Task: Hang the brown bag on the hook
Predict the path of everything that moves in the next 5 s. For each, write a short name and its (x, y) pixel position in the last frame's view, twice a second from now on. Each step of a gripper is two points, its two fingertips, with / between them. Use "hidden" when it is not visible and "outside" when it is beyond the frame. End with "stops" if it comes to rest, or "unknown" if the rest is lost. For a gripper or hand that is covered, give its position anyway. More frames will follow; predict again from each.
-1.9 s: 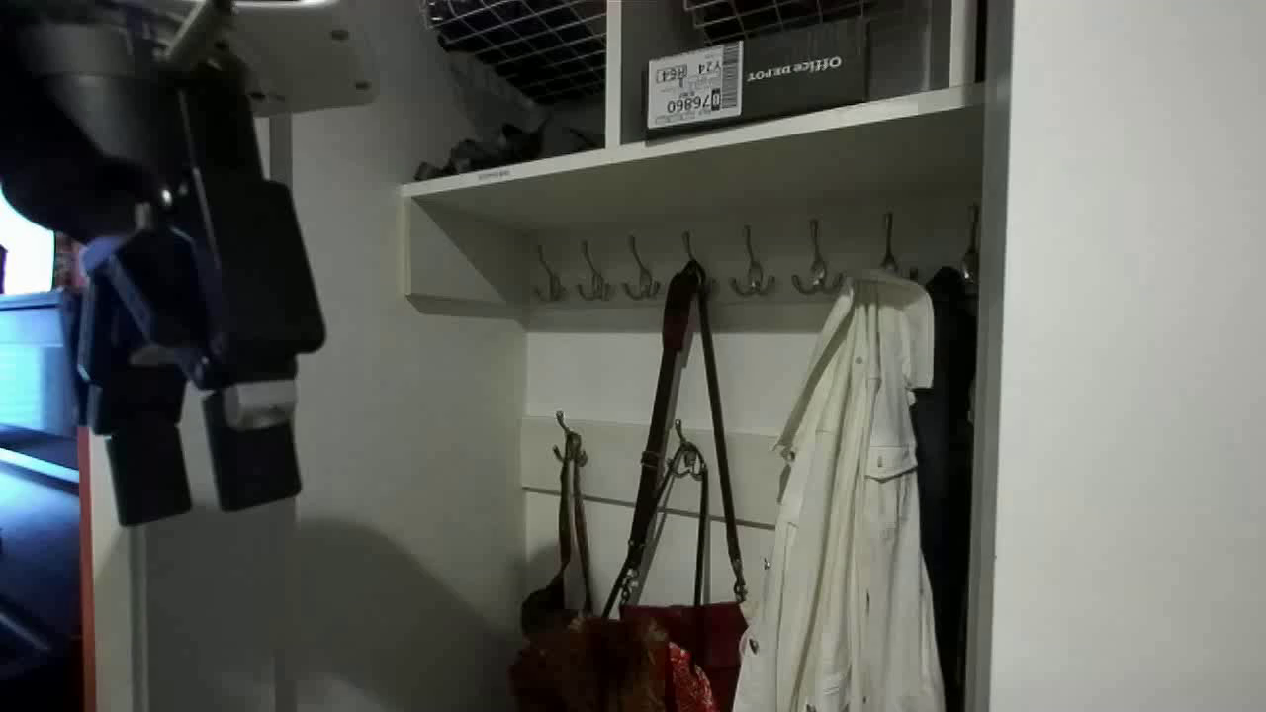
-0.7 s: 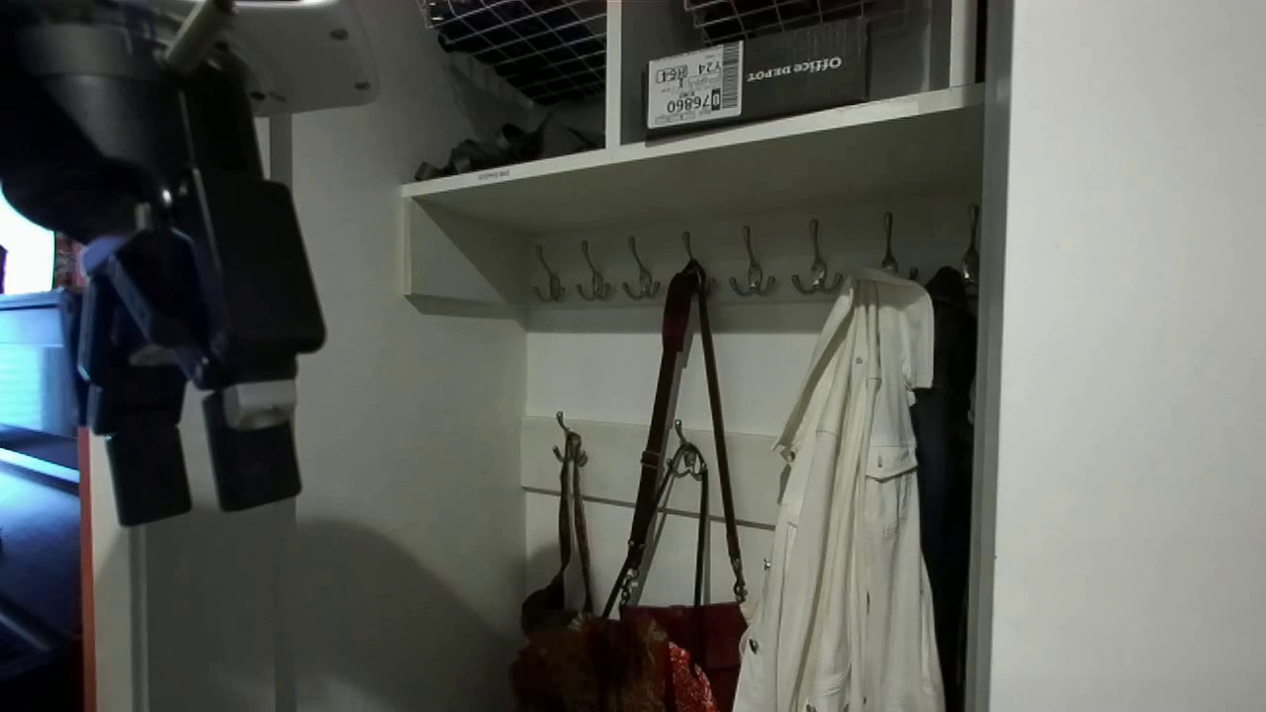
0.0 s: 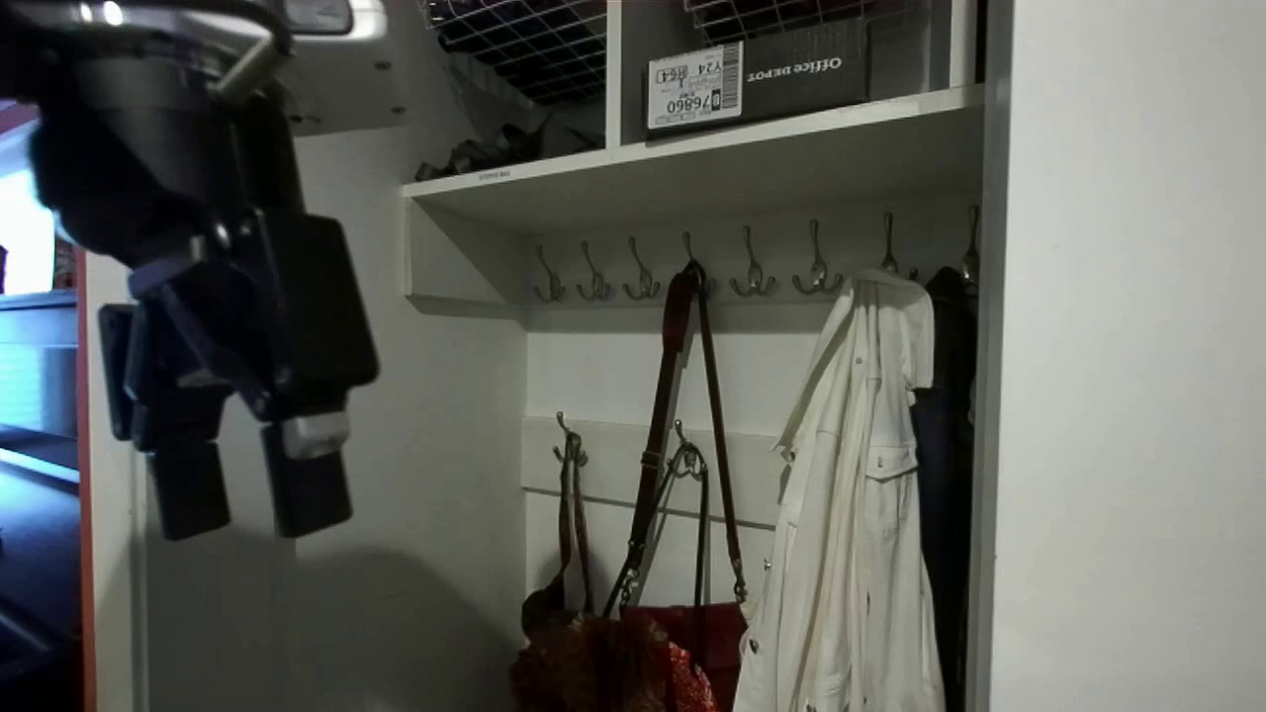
gripper: (307, 531)/(203, 535) (586, 466)/(446, 492) (622, 424)/(515, 438) (620, 429)/(530, 438) (622, 431)/(534, 439) (626, 458)/(555, 461) (615, 468)/(558, 464) (615, 473)/(561, 467) (615, 473)/(561, 467) (608, 506)/(556, 503) (603, 503)/(556, 509)

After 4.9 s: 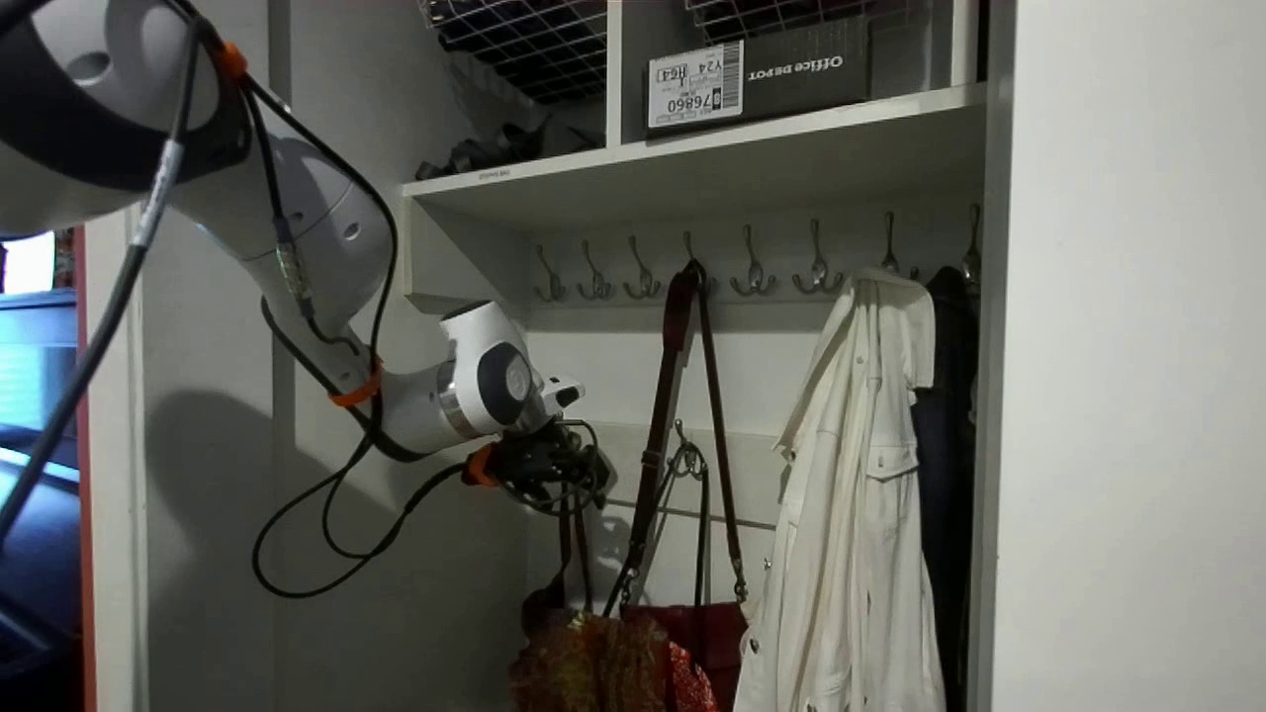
gripper: (602, 505)/(554, 508) (605, 507)/(558, 513) (619, 504)/(573, 510) (630, 495)/(587, 498) (616, 492)/(575, 491) (607, 491)/(566, 491) (607, 489)/(566, 490) (599, 484)/(574, 484) (586, 479)/(584, 479) (594, 461)/(594, 461) (591, 467)/(591, 467)

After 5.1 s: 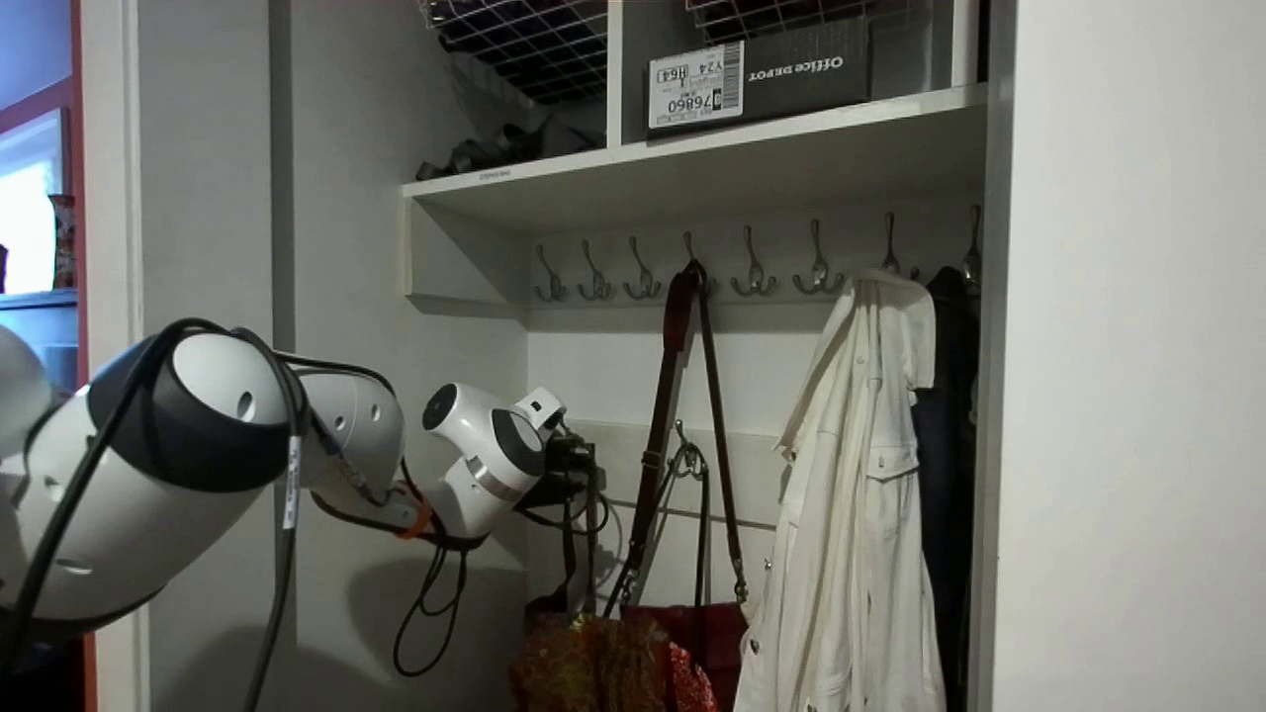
brown patterned bag: (588, 651) (587, 649) (586, 647) (585, 645) (584, 644) (583, 642) (580, 636) (578, 633) (576, 626) (576, 613) (576, 605)
gripper: (591, 468)/(591, 468) (596, 461)/(595, 461) (592, 446)/(591, 447) (588, 436)/(588, 436) (583, 425)/(583, 426) (581, 420)/(580, 421) (573, 398)/(572, 399) (570, 393)/(569, 394) (573, 386)/(572, 386) (587, 332)/(587, 332) (590, 315)/(590, 316)

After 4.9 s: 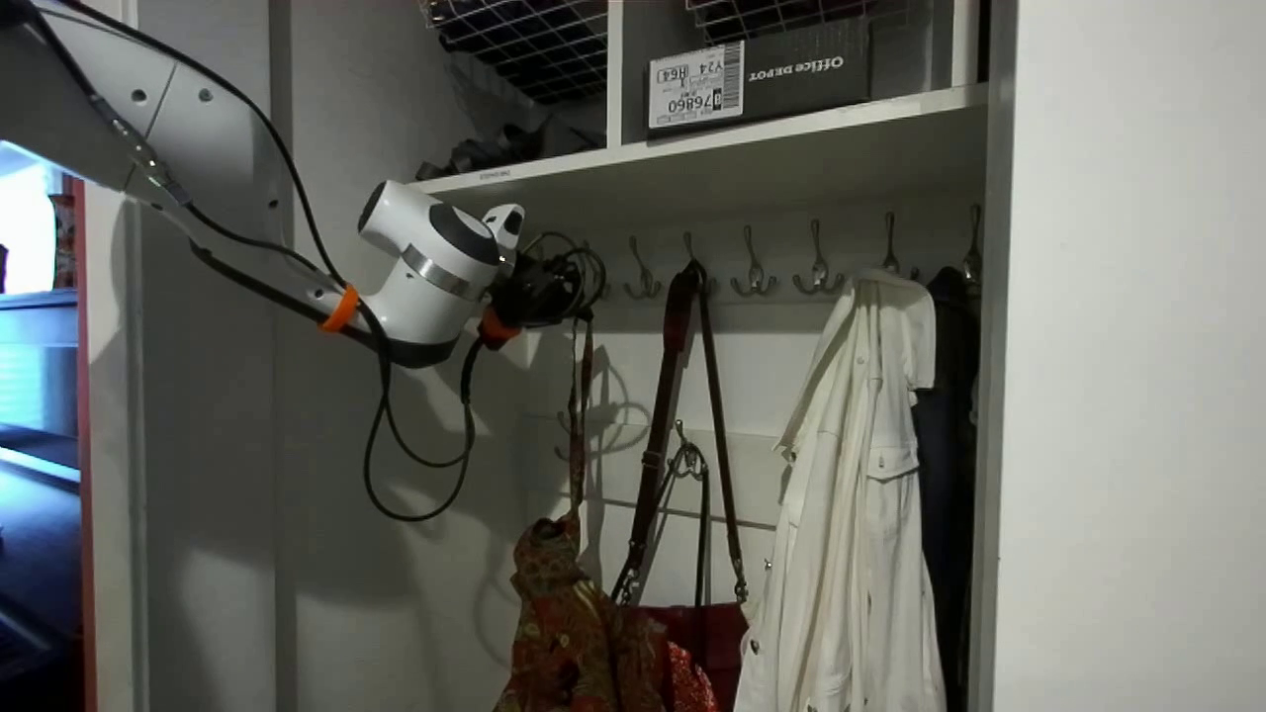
brown patterned bag: (576, 605) (579, 601) (586, 597) (590, 595) (595, 594) (596, 592) stops
gripper: (590, 315)/(590, 315) (598, 303)/(597, 304) (619, 288)/(619, 289) (628, 284)/(627, 285) (638, 281)/(637, 282) (636, 280)/(635, 280) (634, 268)/(634, 268) (637, 265)/(636, 266) (634, 266)/(634, 267) (636, 265)/(635, 265) (649, 245)/(648, 246)

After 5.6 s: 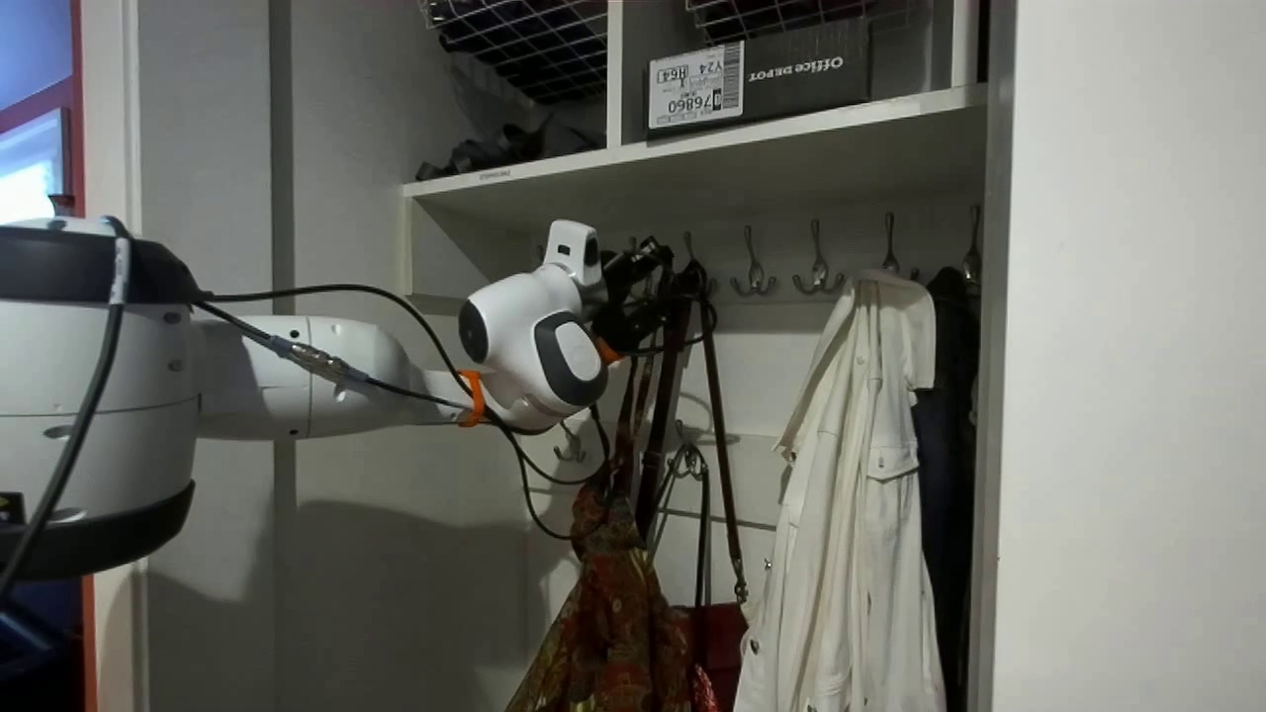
gripper: (665, 255)/(665, 255) (678, 262)/(678, 262) (659, 272)/(658, 273) (651, 276)/(650, 276) (655, 272)/(655, 273) (661, 264)/(660, 265) (669, 274)/(669, 275) (665, 281)/(665, 281) (669, 286)/(666, 287) stops

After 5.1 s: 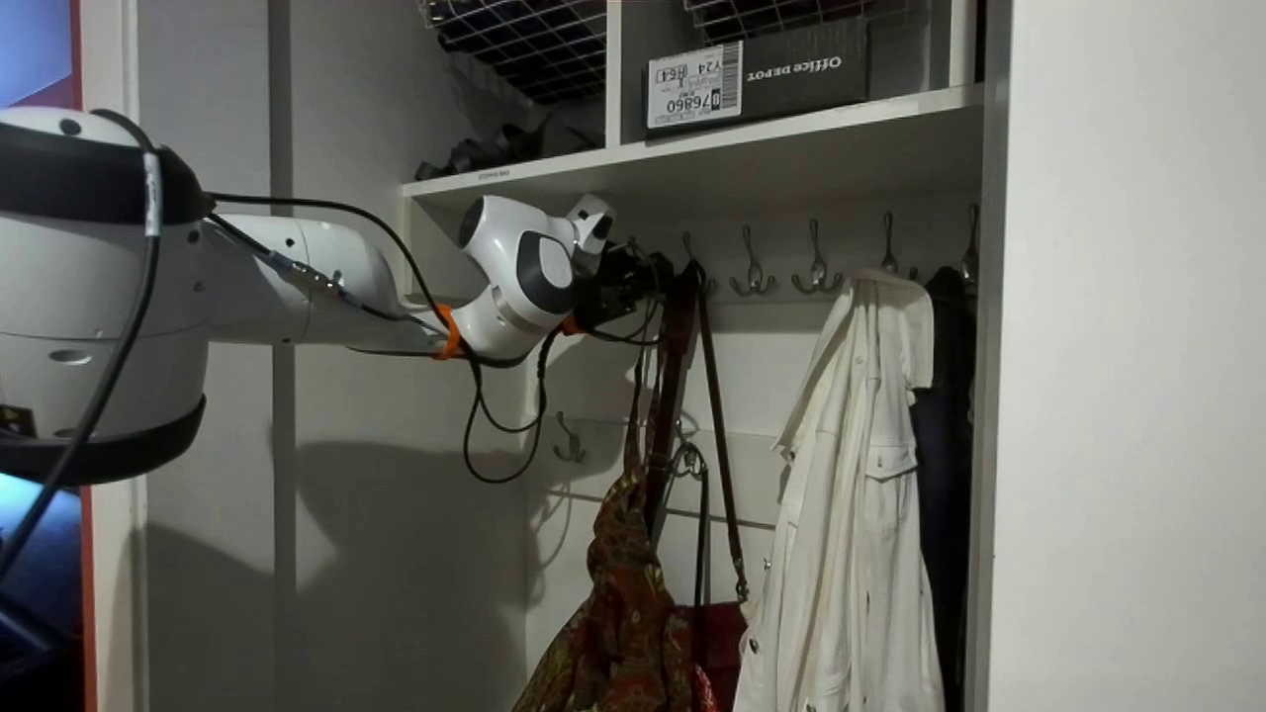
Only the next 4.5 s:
gripper: (674, 287)/(666, 290) (674, 287)/(666, 290) (672, 295)/(664, 294) (652, 320)/(644, 318) (654, 325)/(646, 323) (650, 322)/(642, 321) (643, 337)/(635, 335) (641, 344)/(634, 342) (657, 334)/(652, 329) (650, 352)/(647, 345)

